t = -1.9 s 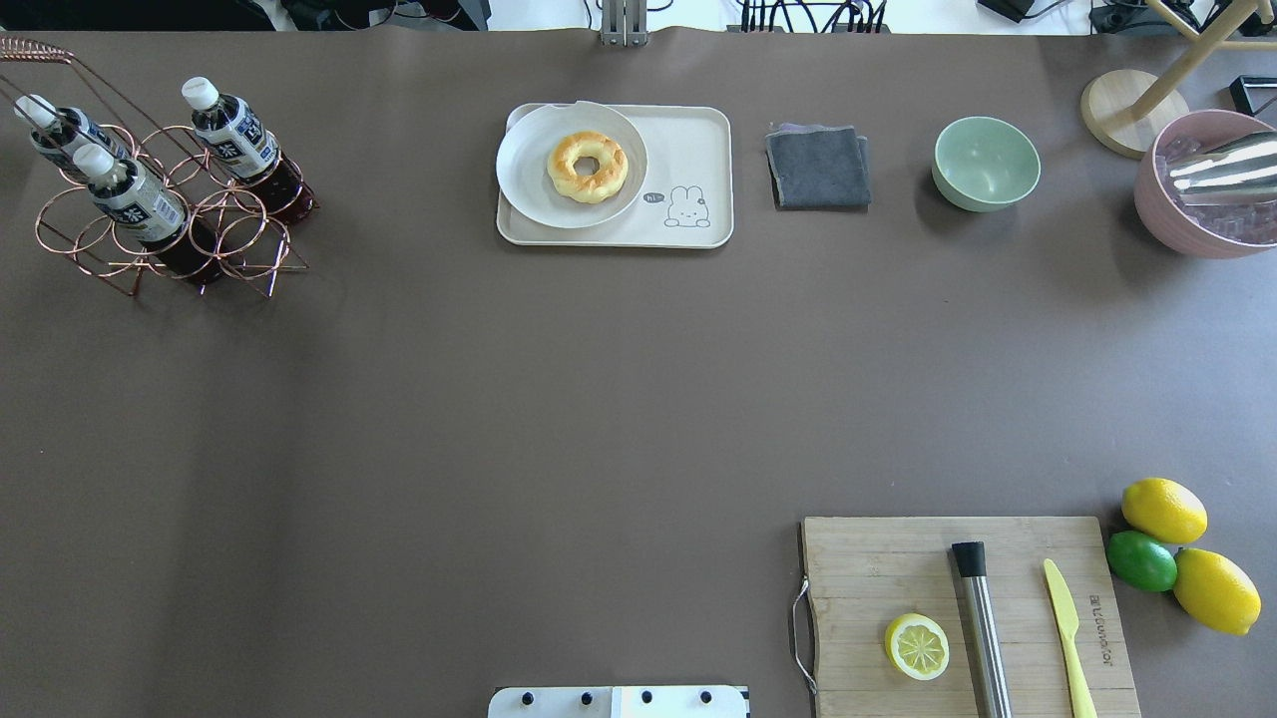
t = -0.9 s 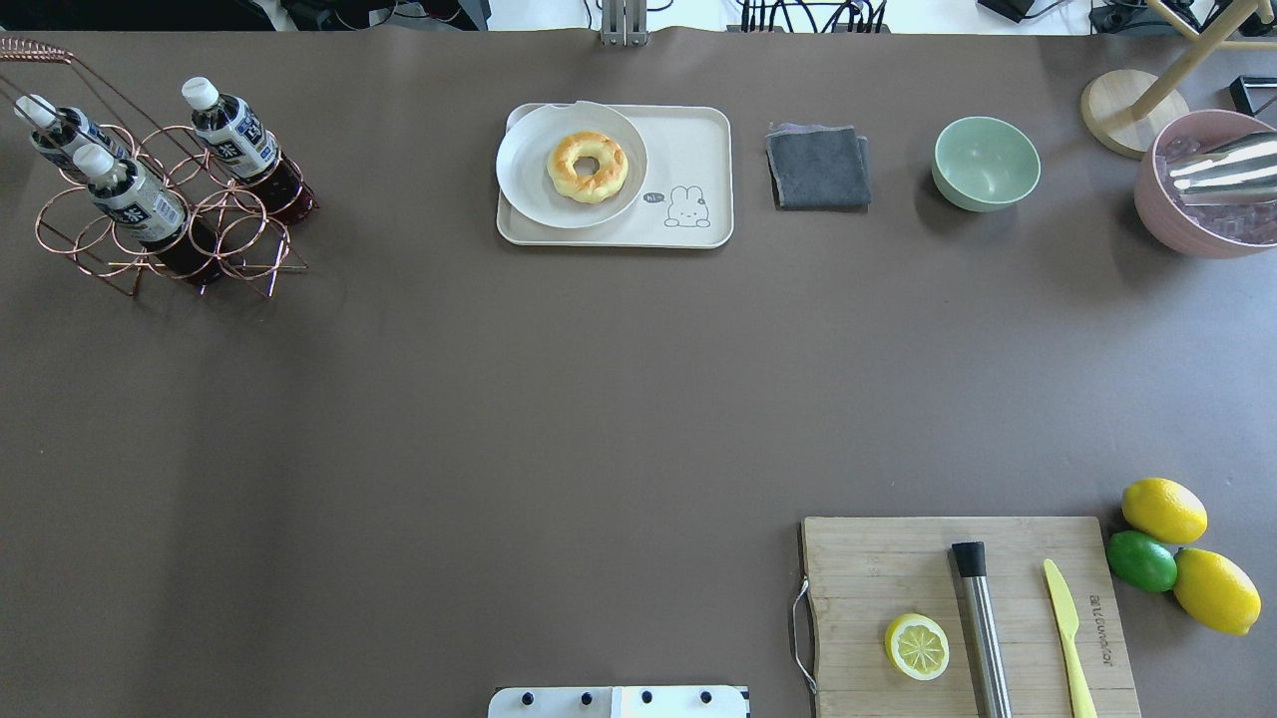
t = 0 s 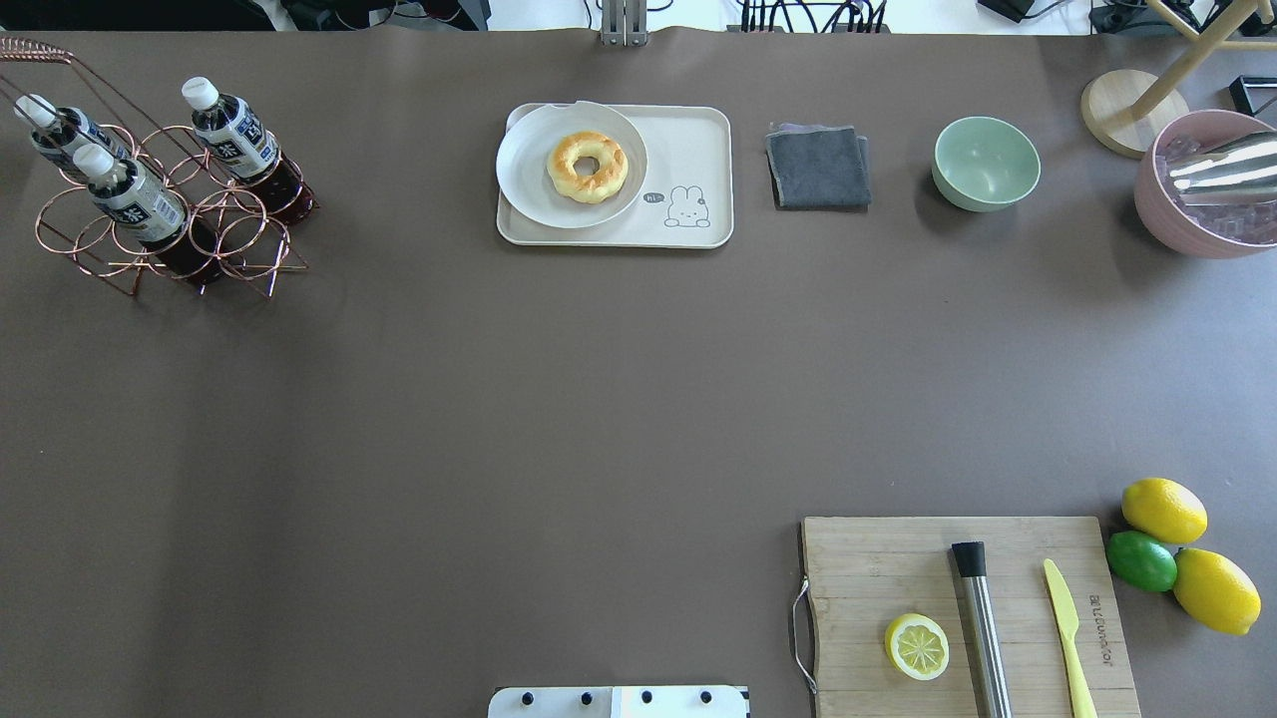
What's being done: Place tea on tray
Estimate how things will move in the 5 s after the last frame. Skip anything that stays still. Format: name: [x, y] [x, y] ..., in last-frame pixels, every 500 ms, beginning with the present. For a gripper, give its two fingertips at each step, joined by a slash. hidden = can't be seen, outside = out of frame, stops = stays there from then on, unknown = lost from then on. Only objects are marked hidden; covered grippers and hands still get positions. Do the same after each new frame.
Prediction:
robot's left gripper: outside outside outside outside outside outside outside/[36, 192] [3, 180]/[79, 186] [48, 158]/[118, 166] [66, 154]/[126, 160] [82, 158]/[114, 162]

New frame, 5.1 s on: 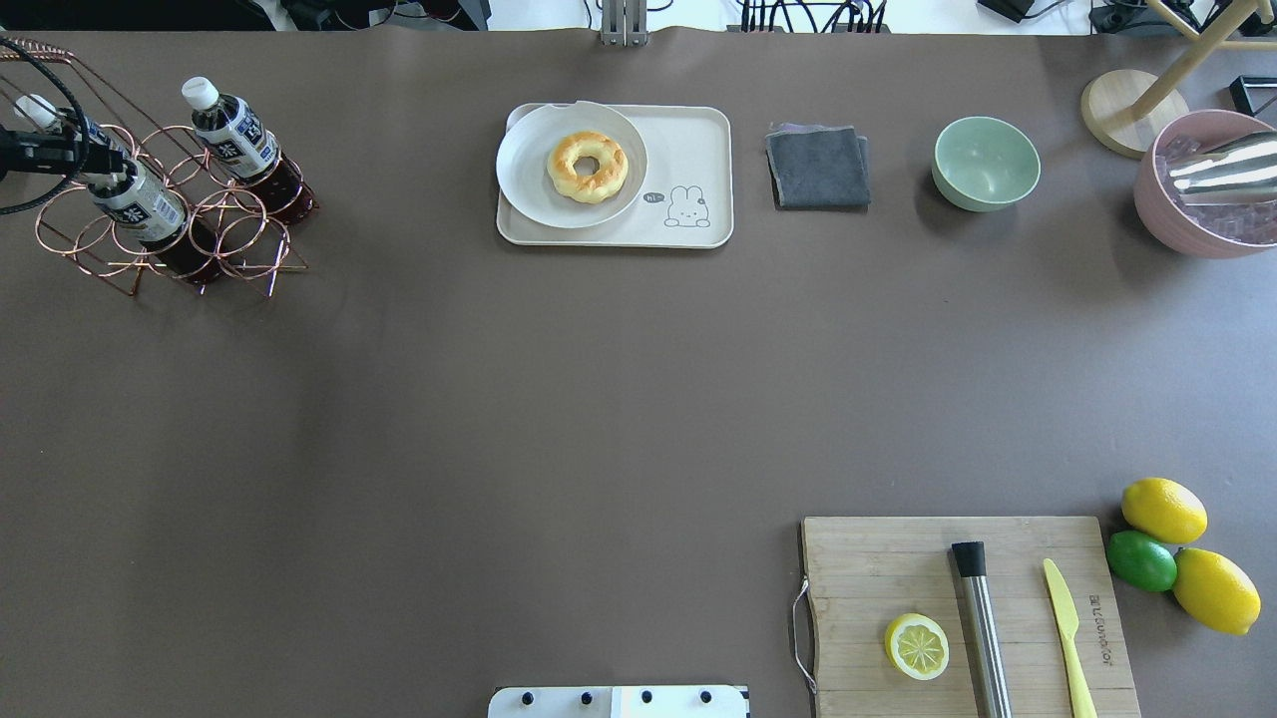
tea bottle with white cap: [152, 217] [136, 205] [105, 178] [81, 153] [117, 185] [215, 215] [533, 340] [601, 363] hidden hidden hidden
robot's left gripper: [84, 158]/[111, 161] [56, 134]/[86, 136] outside/[22, 87] outside [91, 105]/[130, 105] [368, 210]/[408, 209] [539, 298]/[576, 298] [590, 335]/[624, 336] [593, 343]/[626, 343] [602, 341]/[634, 341] [602, 331]/[635, 332]

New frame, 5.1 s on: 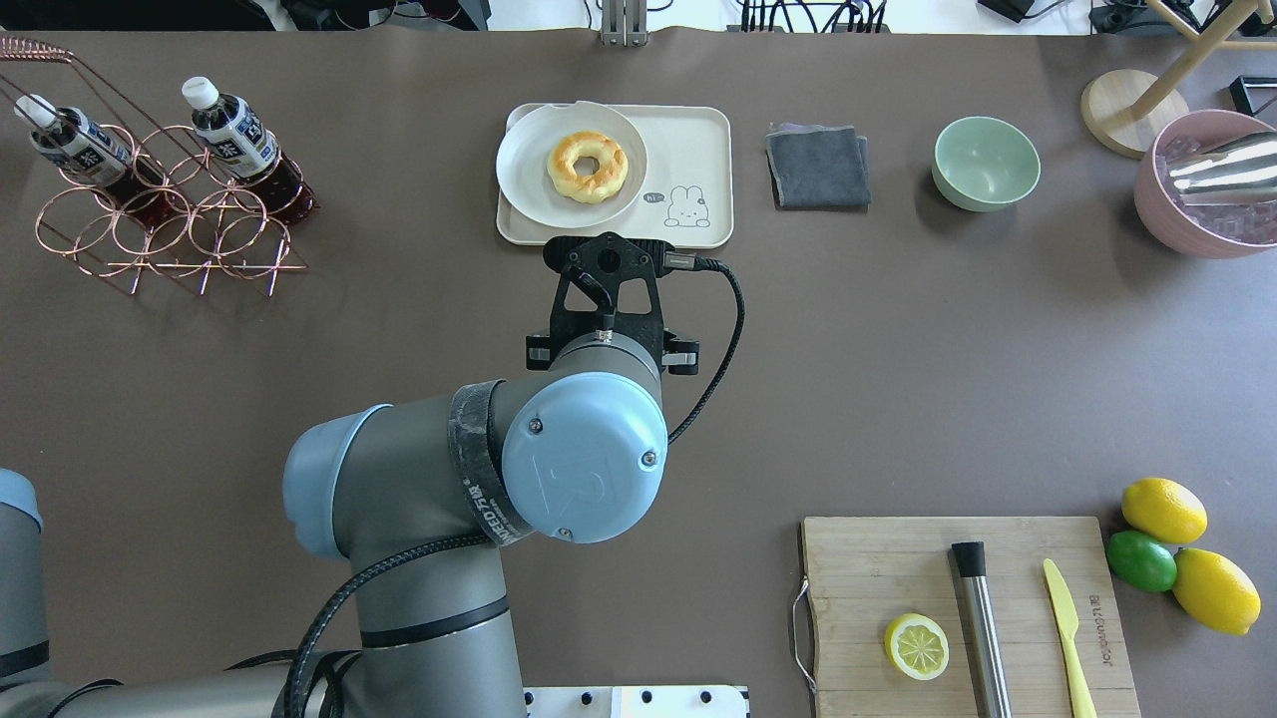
robot's left gripper: [602, 330]/[637, 332] [585, 328]/[654, 332] [528, 278]/[622, 285] [380, 221]/[471, 239] [244, 228]/[324, 252] [176, 242]/[253, 266] [117, 254]/[195, 280] [96, 258]/[174, 286] stops
robot's right gripper: outside outside outside [1094, 293]/[1160, 280] [820, 337]/[895, 321] [635, 362]/[724, 337] [588, 357]/[674, 332] [596, 334]/[670, 305] [602, 338]/[670, 312] [608, 340]/[664, 319] [607, 348]/[659, 328]

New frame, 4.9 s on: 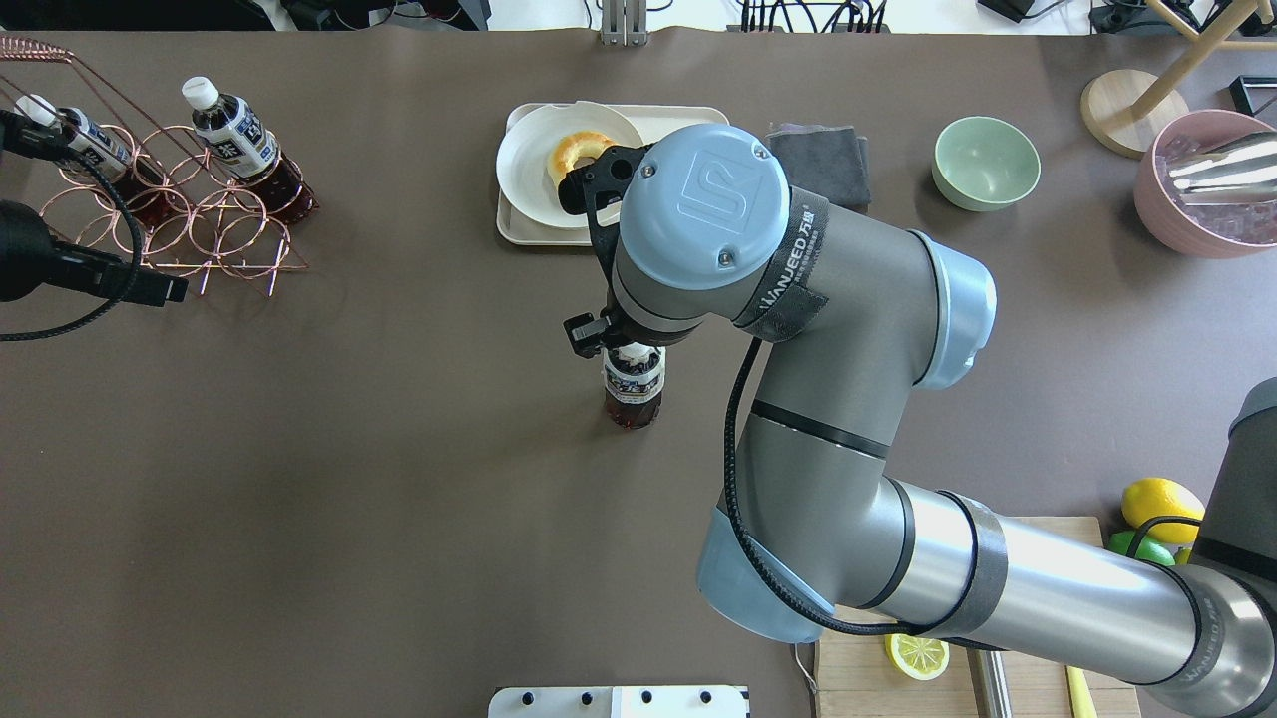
tea bottle with white cap: [635, 377] [635, 375] [637, 361] [654, 322] [685, 221] [689, 158] [695, 135] stops
robot's left gripper: [105, 262]/[182, 289] [104, 263]/[181, 289] [90, 260]/[167, 285] outside/[40, 295] outside outside outside outside outside outside outside
robot's right gripper: [607, 346]/[662, 324] [611, 349]/[653, 332] [619, 326]/[649, 315] [656, 248]/[687, 238] [683, 134]/[712, 126] [683, 83]/[710, 77] [689, 82]/[716, 76] [690, 90]/[717, 84] [681, 95]/[720, 86] [678, 73]/[756, 58] [880, 91]/[954, 70]

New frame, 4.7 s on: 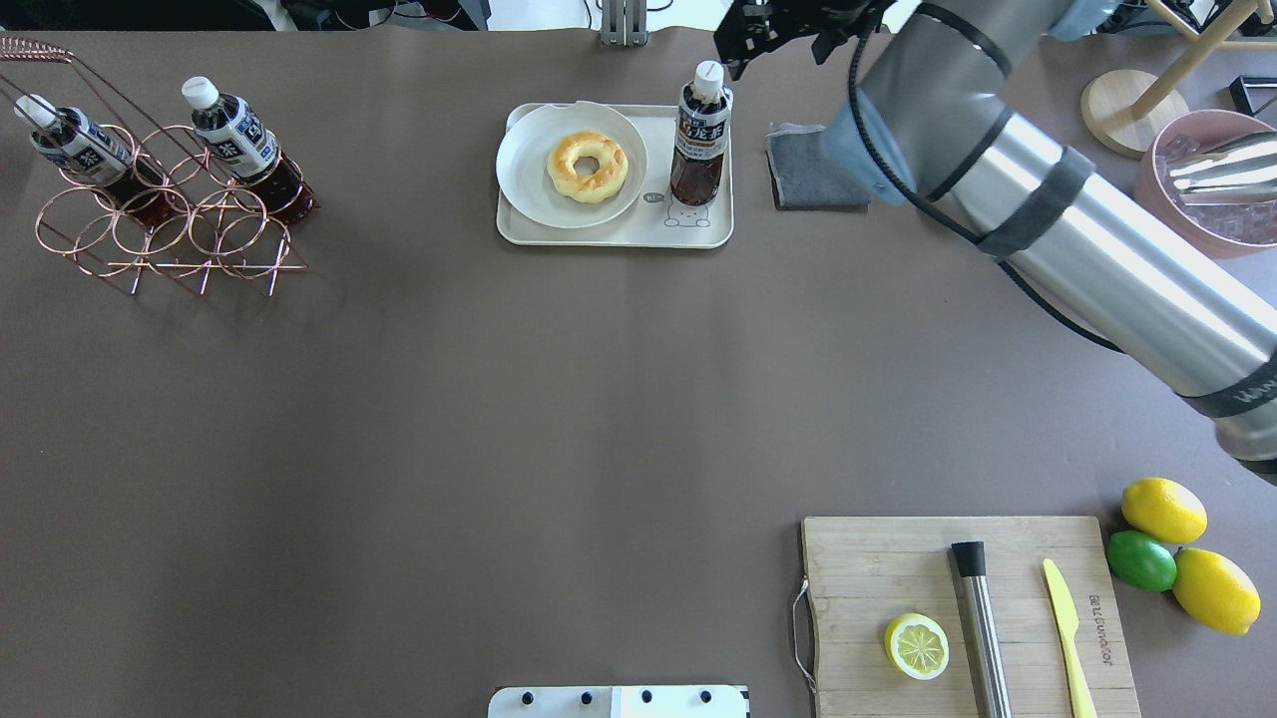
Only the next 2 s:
robot's right gripper: [739, 75]/[816, 60] [994, 151]/[1064, 123] [1195, 271]/[1262, 238] outside outside

